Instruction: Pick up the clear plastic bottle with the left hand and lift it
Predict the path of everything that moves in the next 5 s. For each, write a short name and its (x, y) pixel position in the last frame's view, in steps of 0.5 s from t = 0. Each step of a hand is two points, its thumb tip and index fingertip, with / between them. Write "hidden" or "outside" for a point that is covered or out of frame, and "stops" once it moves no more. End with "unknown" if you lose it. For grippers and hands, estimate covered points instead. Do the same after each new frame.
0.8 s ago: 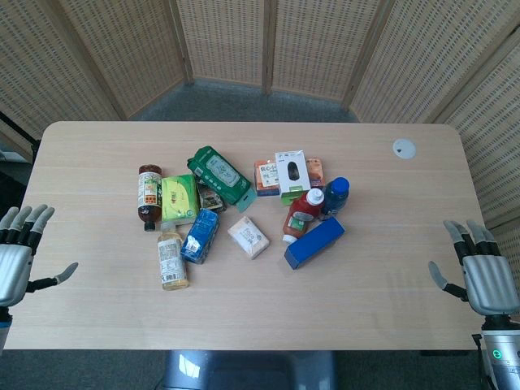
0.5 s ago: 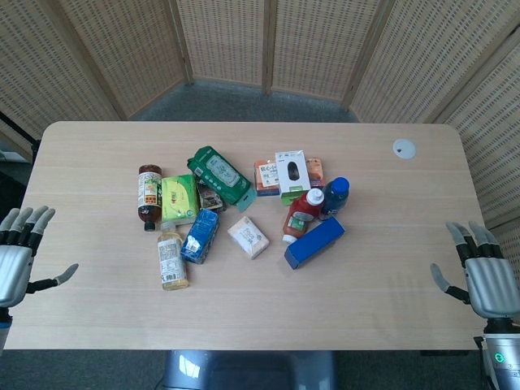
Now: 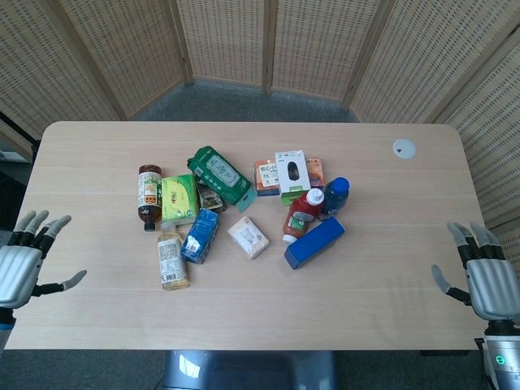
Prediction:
clear plastic bottle: (171, 258) (171, 258) (171, 258) (172, 258) (177, 257) (185, 256) (188, 257) (188, 257) (188, 257) (187, 259) (179, 264)
blue drink carton: (200, 236) (200, 236) (200, 236) (200, 236) (204, 236) (210, 235) stops
left robot hand: (85, 272)/(69, 218) (118, 299)/(121, 263) (136, 315)/(142, 281) (152, 315)/(155, 285) (165, 316)/(169, 285) (175, 319)/(185, 279) (172, 316)/(187, 268) (158, 303)/(176, 254) (166, 291)/(184, 246) (175, 283)/(193, 245) (173, 277)/(189, 250)
right robot hand: (434, 266)/(449, 223) (427, 263)/(441, 220) (435, 267)/(453, 223) (443, 270)/(460, 226) (449, 272)/(466, 228) (453, 274)/(471, 231) (454, 275)/(472, 232) (452, 275)/(469, 232) (454, 275)/(473, 231) (459, 276)/(479, 232) (467, 280)/(488, 236)

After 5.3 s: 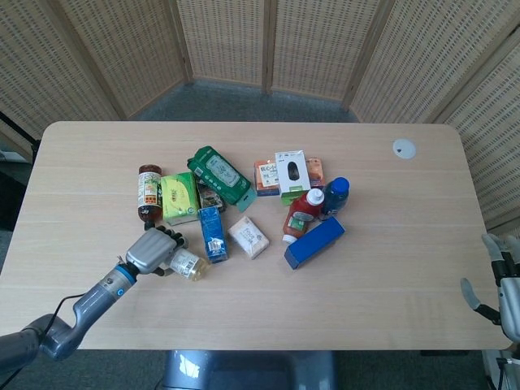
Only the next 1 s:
clear plastic bottle: (175, 258) (167, 211) (165, 175)
left robot hand: (171, 271)/(186, 244) (162, 225)/(175, 191) (158, 196)/(169, 154)

